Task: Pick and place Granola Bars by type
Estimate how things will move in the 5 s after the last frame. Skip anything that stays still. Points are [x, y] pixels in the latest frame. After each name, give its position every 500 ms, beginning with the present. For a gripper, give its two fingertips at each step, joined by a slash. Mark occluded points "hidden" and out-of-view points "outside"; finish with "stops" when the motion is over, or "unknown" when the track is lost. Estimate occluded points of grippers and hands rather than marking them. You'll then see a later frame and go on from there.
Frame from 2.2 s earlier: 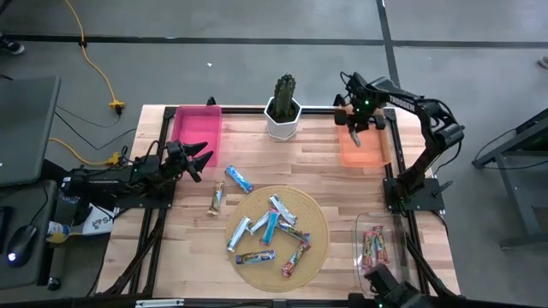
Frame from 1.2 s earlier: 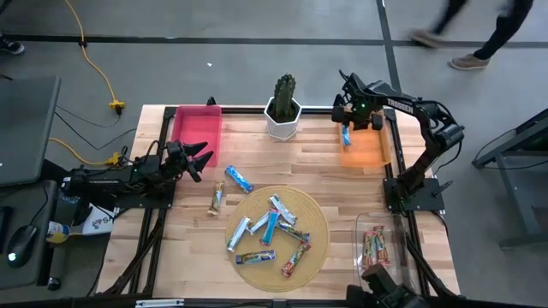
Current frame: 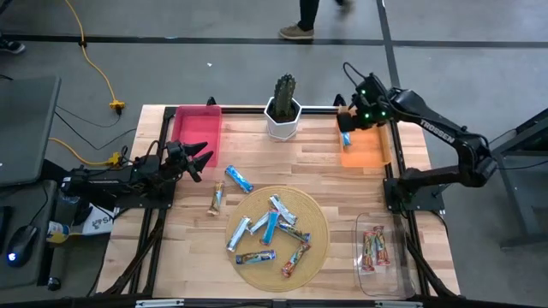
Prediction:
robot's right gripper: [341, 128]/[348, 127] [328, 154]/[334, 150] [308, 178]/[311, 171] [305, 208]/[302, 197] [313, 253]/[306, 241] [314, 272]/[307, 261] [306, 263]/[298, 254] [302, 261]/[294, 254] [301, 266]/[293, 258] [300, 264]/[293, 257] [299, 259]/[295, 254]

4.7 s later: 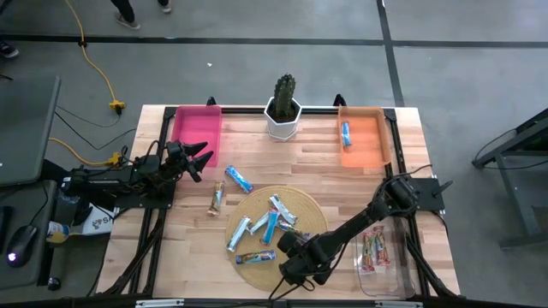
robot's right gripper: [300, 263]/[294, 258] [299, 256]/[296, 252] [295, 257]/[293, 254] [277, 262]/[277, 258] [286, 269]/[286, 265] [336, 272]/[336, 268] [362, 290]/[363, 285] [391, 297]/[394, 294] [395, 291]/[398, 288] [402, 257]/[406, 255] [373, 249]/[377, 248]

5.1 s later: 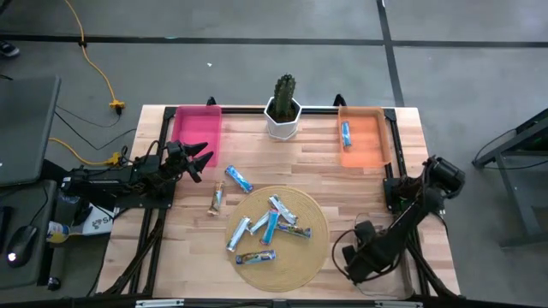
robot's right gripper: [370, 248]/[374, 247] [375, 247]/[383, 244] [381, 242]/[391, 239] [364, 226]/[371, 222] [333, 206]/[337, 197] [326, 200]/[328, 188] [305, 199]/[308, 188] [292, 206]/[297, 197] [287, 217]/[291, 208] [283, 216]/[287, 206] [283, 217]/[287, 207]

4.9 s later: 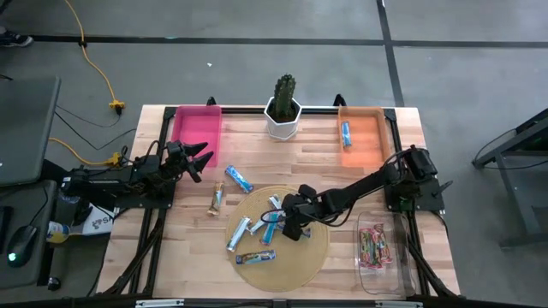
silver and teal granola bar: [283, 210] [283, 210] [283, 211] [283, 213] [284, 208] [276, 184] [273, 177] [277, 169] [285, 163] hidden hidden
robot's right gripper: [283, 217]/[287, 207] [282, 218]/[286, 207] [281, 220]/[285, 210] [283, 218]/[284, 213] [284, 211]/[285, 209] [277, 192]/[278, 190] [273, 180]/[273, 178] [273, 174]/[274, 172] [303, 164]/[305, 163] [347, 149]/[349, 148] [365, 126]/[367, 125]

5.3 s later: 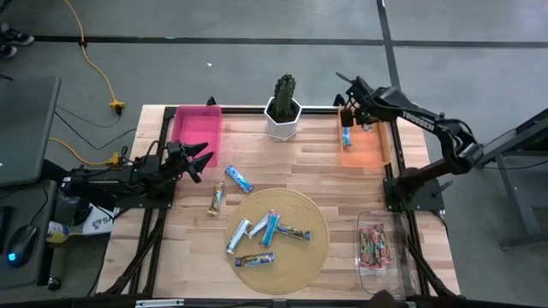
silver and teal granola bar: [365, 125] [365, 129] [360, 137] [356, 144] [355, 146] [355, 146] hidden [355, 146] stops
robot's right gripper: [362, 119]/[365, 119] [361, 128]/[364, 127] [357, 136]/[361, 135] [354, 135]/[361, 134] [346, 128]/[353, 127] [342, 138]/[348, 136] [331, 171]/[334, 166] [327, 190]/[329, 182] [329, 199]/[330, 190] [313, 219]/[313, 209] [286, 226]/[283, 217]

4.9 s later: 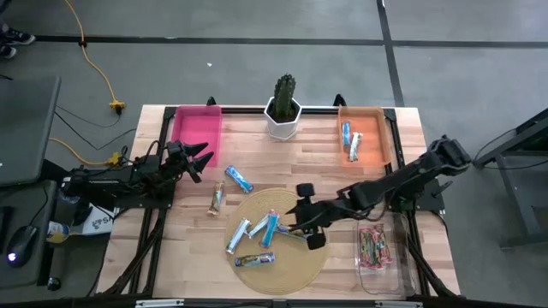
teal granola bar: [270, 229] [270, 229] [270, 229] [270, 229] [269, 229] [269, 229] [269, 229] [267, 228] [267, 223] [265, 214] [264, 204]
robot's right gripper: [289, 225]/[287, 215] [283, 225]/[279, 217] [280, 218]/[275, 212] [280, 223]/[275, 217] [275, 220]/[271, 214] [274, 222]/[269, 217] [274, 223]/[268, 217] [271, 221]/[267, 215] [270, 216]/[268, 212] [269, 207]/[268, 205] [269, 198]/[268, 197]

